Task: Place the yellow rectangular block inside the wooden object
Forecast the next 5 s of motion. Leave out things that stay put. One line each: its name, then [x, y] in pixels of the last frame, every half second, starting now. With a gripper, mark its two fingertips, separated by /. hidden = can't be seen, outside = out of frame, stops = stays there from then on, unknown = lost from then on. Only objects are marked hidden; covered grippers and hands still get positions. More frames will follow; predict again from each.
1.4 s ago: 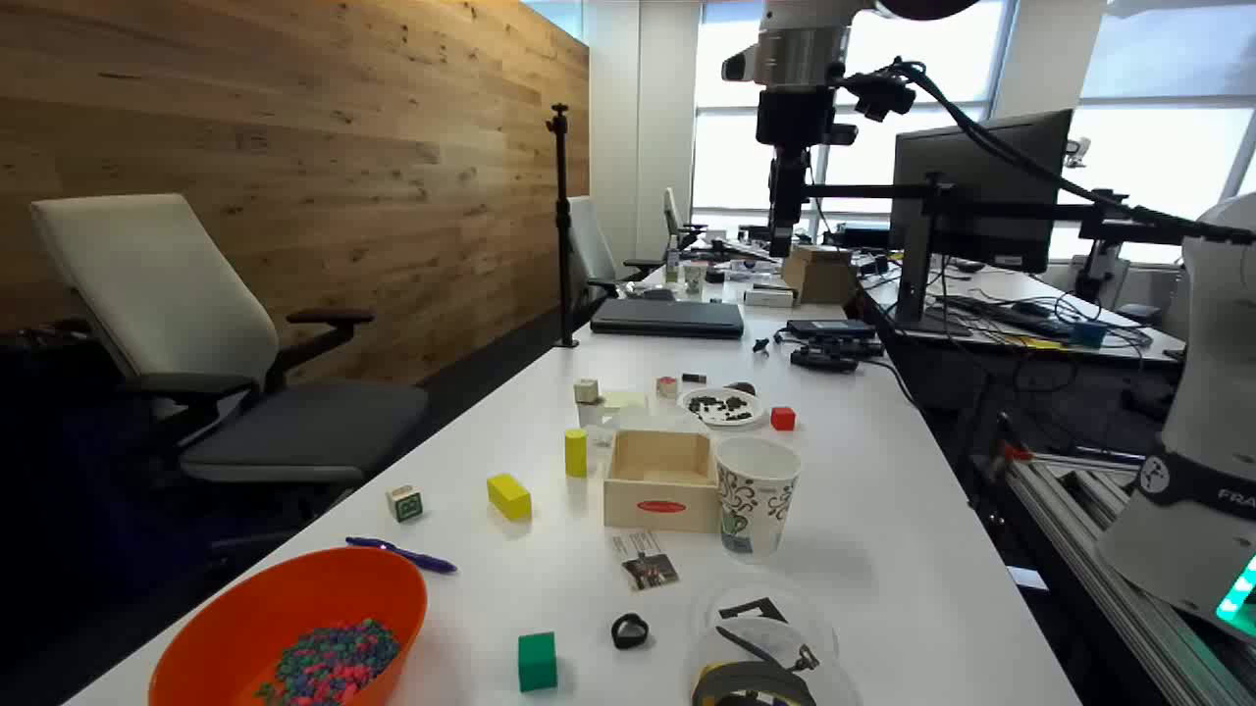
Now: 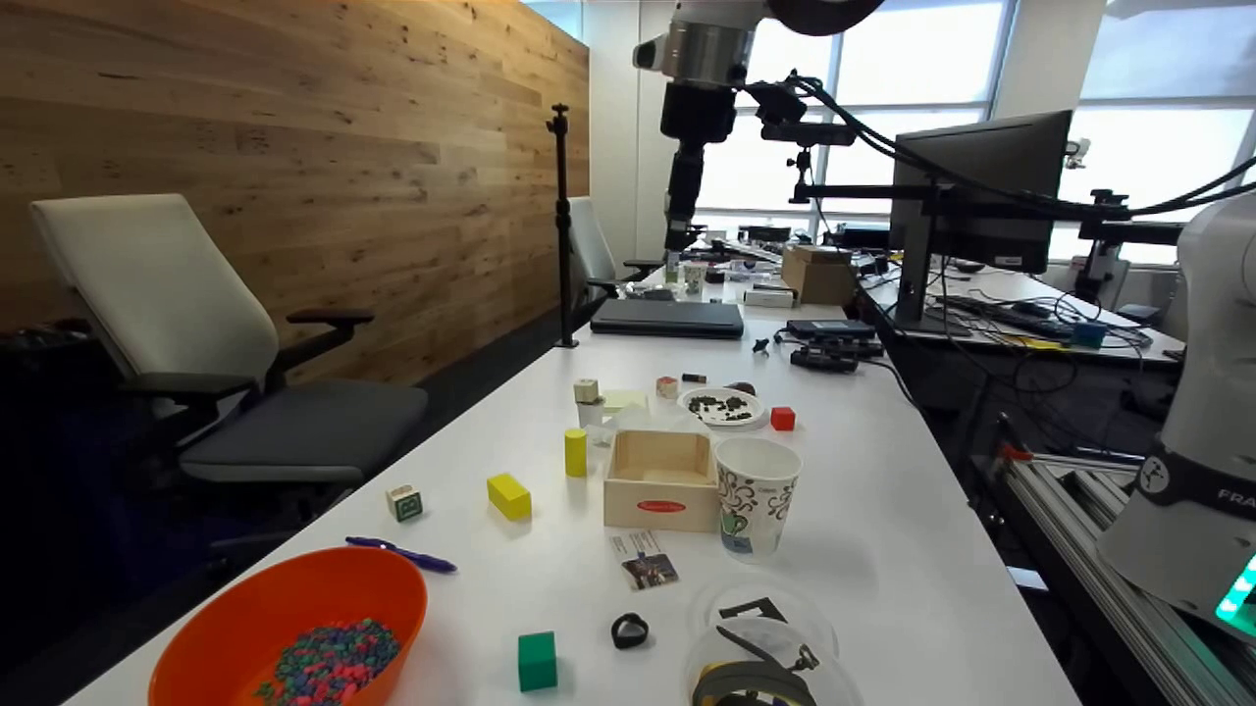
gripper: [673, 226]/[671, 248] [614, 253]/[620, 276] [578, 276]/[595, 299] [543, 294]/[578, 319] [538, 312]/[580, 335] [519, 347]/[562, 372] [485, 385]/[530, 410] [467, 424]/[510, 449] [487, 440]/[523, 463] [489, 454]/[525, 479] [487, 458]/[522, 485]

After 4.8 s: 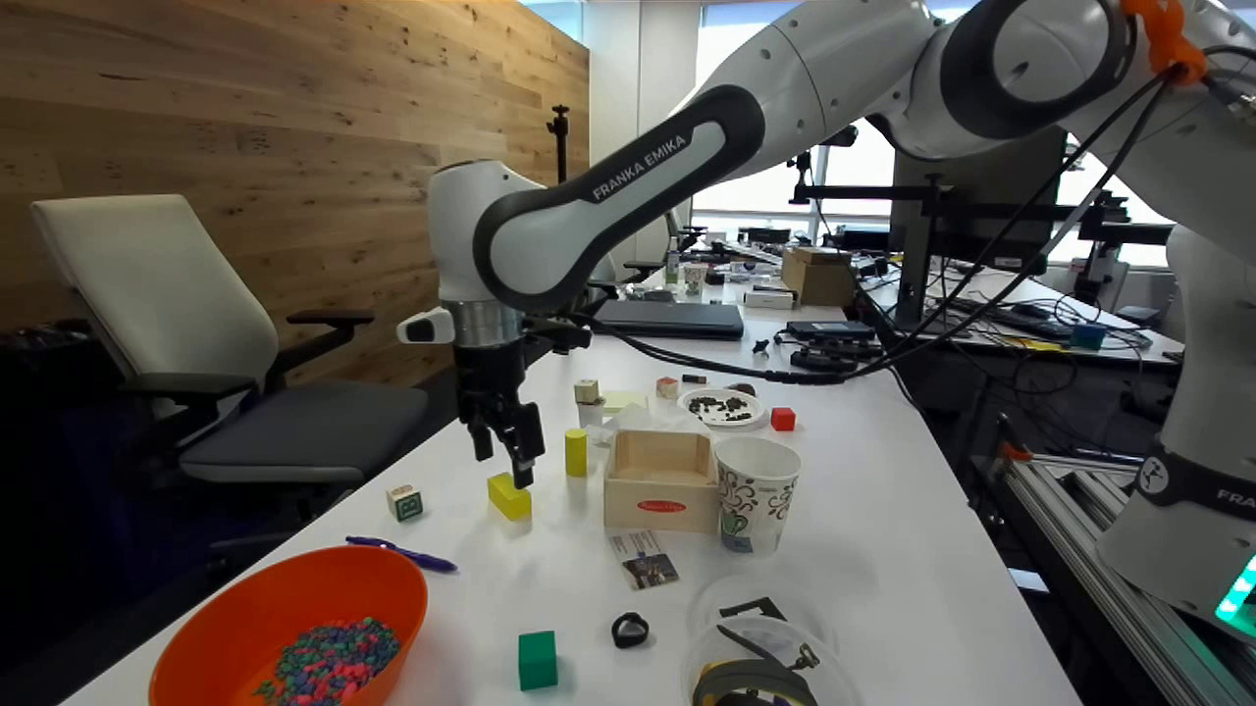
yellow rectangular block: [508, 496] [508, 496] [508, 496] [506, 496] [514, 487] [567, 459] [620, 431] [661, 431] [666, 451] [665, 470] [668, 477]
gripper: [487, 458]/[523, 484] [487, 466]/[523, 494] [491, 472]/[527, 501] [491, 477]/[523, 504] [484, 480]/[508, 502] [490, 445]/[520, 464] [593, 410]/[630, 418] [646, 426]/[682, 431] [650, 446]/[680, 458] [643, 453]/[669, 471] [631, 436]/[669, 463]

